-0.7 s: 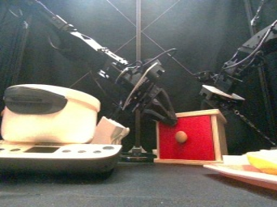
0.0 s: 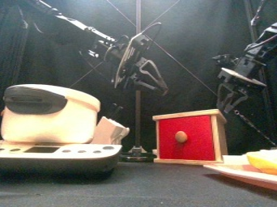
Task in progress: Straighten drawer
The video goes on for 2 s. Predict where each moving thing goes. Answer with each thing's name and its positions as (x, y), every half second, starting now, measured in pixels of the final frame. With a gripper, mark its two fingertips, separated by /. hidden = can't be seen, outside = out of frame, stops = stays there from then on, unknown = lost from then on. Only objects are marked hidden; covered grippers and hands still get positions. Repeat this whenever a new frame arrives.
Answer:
wooden box with red drawer: (190, 137) (190, 137) (191, 137) (193, 137) (196, 137)
robot's left gripper: (159, 92)/(166, 82) (148, 111)/(155, 104) (151, 123)/(159, 117) (160, 123)/(168, 117) (168, 120)/(176, 113)
robot's right gripper: (218, 105)/(229, 109) (229, 109)/(239, 114) (231, 120)/(241, 124) (229, 123)/(240, 126) (228, 123)/(240, 127)

